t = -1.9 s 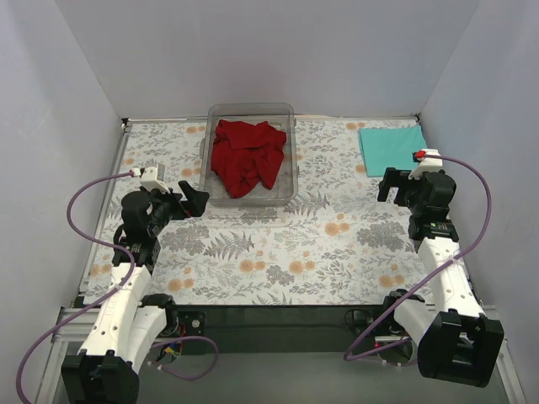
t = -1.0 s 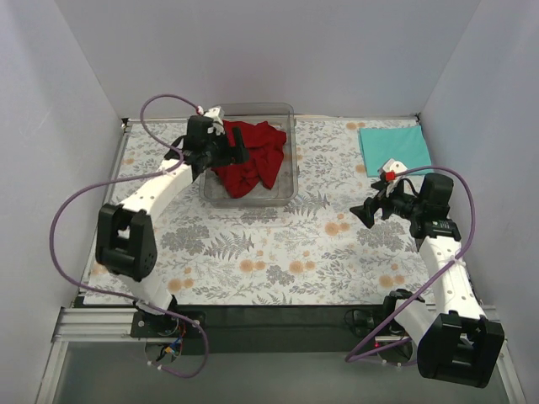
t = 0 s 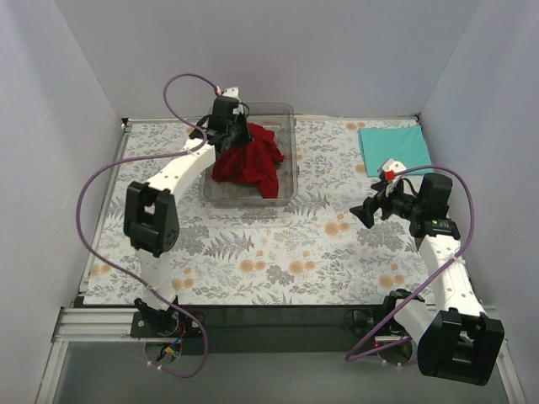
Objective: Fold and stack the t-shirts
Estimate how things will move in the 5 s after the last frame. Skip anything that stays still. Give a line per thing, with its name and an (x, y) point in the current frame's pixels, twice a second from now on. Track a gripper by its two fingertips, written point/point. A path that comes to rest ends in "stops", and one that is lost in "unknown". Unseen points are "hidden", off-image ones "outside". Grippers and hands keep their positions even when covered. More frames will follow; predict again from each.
red t-shirt: (249, 158) (291, 163) (323, 183) (324, 215) (319, 218) stops
clear plastic bin: (249, 156) (249, 156) (249, 156) (249, 156) (249, 156) (249, 156) (243, 158) (223, 158) (195, 157) (188, 157) (186, 157)
robot's left gripper: (250, 135)/(251, 135) (280, 80)/(280, 80) (330, 171)/(330, 171) (319, 181)/(335, 189) (261, 151)/(287, 158) (193, 171)/(217, 164) (202, 179)/(211, 178) (182, 185)/(184, 185) (143, 189)/(152, 187) (139, 167)/(158, 160) (231, 166)/(248, 159)
robot's right gripper: (351, 206)/(370, 187) (368, 196)/(394, 183) (403, 183)/(435, 183) (401, 183)/(433, 183) (382, 189)/(410, 180) (376, 193)/(402, 182) (375, 193)/(401, 182) (373, 194)/(398, 183) (371, 195)/(395, 183) stops

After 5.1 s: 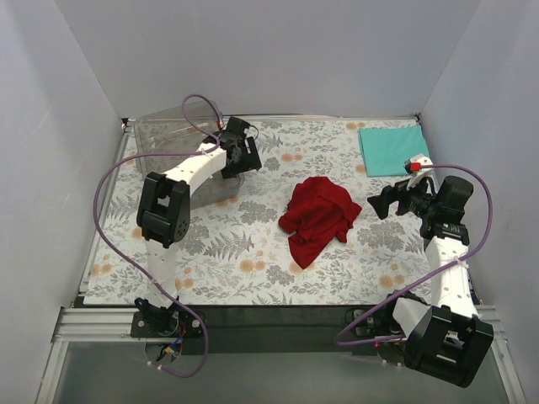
red t-shirt: (319, 218) (319, 218) (319, 218) (319, 218) (319, 218) (319, 218) (319, 218) (319, 218) (320, 217) (324, 209) (329, 202)
clear plastic bin: (185, 157) (183, 157) (172, 154) (158, 150) (150, 148) (146, 152) stops
robot's left gripper: (236, 175)/(254, 169) (222, 179)/(234, 177) (207, 184)/(215, 184) (184, 184)/(192, 184) (179, 187)/(186, 186) (179, 188)/(187, 187) (172, 168)/(196, 162) (217, 190)/(236, 192) (223, 196)/(239, 199) (226, 197)/(241, 201) (263, 197)/(277, 206)
robot's right gripper: (370, 196)/(394, 184) (370, 196)/(394, 184) (370, 196)/(394, 184) (370, 196)/(394, 184) (370, 196)/(394, 184) (370, 196)/(394, 184) (368, 199)/(390, 184) (335, 209)/(345, 192) (323, 201)/(327, 195) (330, 189)/(330, 189) (338, 156)/(338, 156)

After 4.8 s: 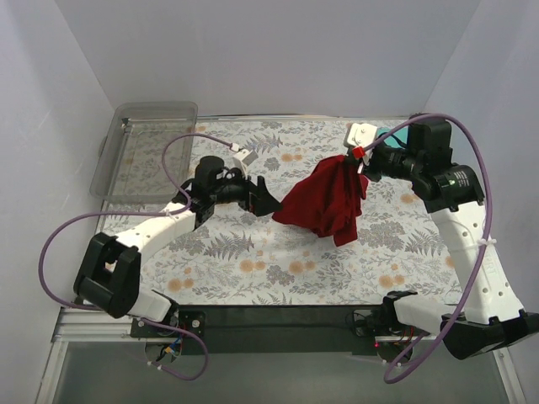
red t-shirt: (328, 200) (332, 205) (328, 200) (303, 190) (291, 196) (287, 220) (302, 215) (302, 220) (302, 217) (307, 207) (292, 173)
robot's left gripper: (268, 197)/(282, 207) (297, 208)/(307, 219) (307, 209)/(307, 209) (262, 149)/(262, 149) (258, 150)/(258, 150) (255, 215)/(255, 215) (238, 235)/(251, 237) (269, 178)/(284, 189) (309, 176)/(318, 190) (312, 174)/(312, 174) (294, 90)/(294, 90)
robot's right gripper: (341, 158)/(341, 158) (346, 167)/(346, 167) (349, 162)/(349, 162) (342, 173)/(342, 173) (328, 186)/(328, 185) (340, 210)/(340, 210) (379, 144)/(379, 144) (369, 165)/(369, 165) (363, 157)/(363, 157) (374, 144)/(374, 144) (396, 107)/(396, 107)

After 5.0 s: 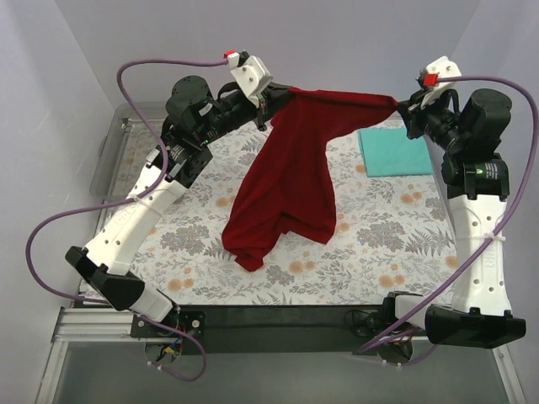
red t-shirt: (292, 173) (321, 169) (307, 215) (305, 221) (304, 227) (311, 228) (315, 227) (315, 226) (316, 225) (319, 221) (332, 205)
robot's left gripper: (294, 90)/(294, 90) (307, 114)/(307, 114) (339, 211)/(339, 211) (347, 237)/(352, 243) (286, 183)/(300, 192) (243, 209)/(261, 214) (237, 219)/(254, 222) (236, 224)/(252, 226) (246, 225)/(263, 227) (250, 197)/(265, 198) (258, 202)/(270, 203)
robot's right gripper: (398, 102)/(398, 102) (425, 84)/(425, 84) (405, 198)/(405, 198) (394, 204)/(406, 196) (353, 239)/(359, 215) (306, 232)/(310, 215) (292, 212)/(302, 203) (295, 212)/(298, 209) (339, 176)/(339, 176) (353, 194)/(353, 194) (359, 177)/(359, 177)

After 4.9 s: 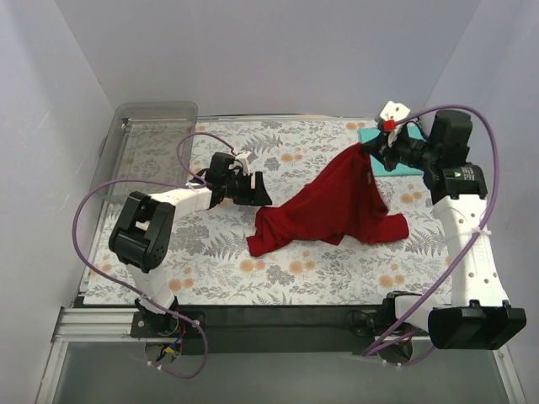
red t-shirt: (332, 206) (333, 199) (331, 170) (329, 140) (326, 173) (308, 209) (303, 211) (302, 211) (302, 211) (314, 217) (323, 222)
robot's left gripper: (259, 202)/(271, 203) (262, 210)/(272, 211) (276, 217)/(276, 217) (239, 129)/(239, 129) (223, 138)/(223, 138) (253, 173)/(253, 173) (242, 142)/(263, 143) (251, 240)/(272, 241) (238, 261)/(260, 258) (236, 260)/(258, 257) (250, 277)/(264, 275)
robot's right gripper: (361, 144)/(361, 144) (360, 128)/(360, 128) (361, 122)/(361, 122) (402, 66)/(402, 66) (424, 71)/(424, 71) (373, 132)/(373, 132) (354, 133)/(377, 122) (372, 249)/(374, 227) (365, 260)/(364, 247) (385, 278)/(385, 278) (387, 285)/(387, 285)

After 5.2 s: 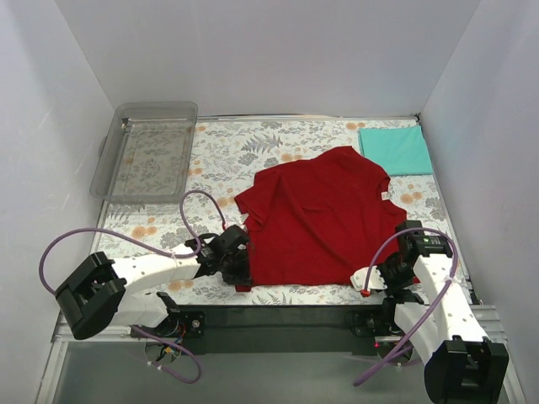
robot's left gripper: (251, 284)/(251, 284) (231, 291)/(246, 286) (226, 212)/(243, 206) (231, 196)/(244, 194) (235, 203)/(235, 203) (273, 212)/(273, 212) (255, 208)/(273, 210) (256, 233)/(266, 232) (261, 235)/(265, 234) (262, 234)/(262, 234) (228, 209)/(228, 209)
robot's right gripper: (386, 283)/(386, 283) (386, 277)/(376, 252) (355, 201)/(362, 186) (346, 173)/(355, 166) (347, 167)/(357, 160) (355, 166)/(365, 161) (358, 165)/(368, 159) (357, 170)/(366, 164) (357, 169)/(367, 163) (357, 168)/(367, 162) (351, 152)/(361, 147)

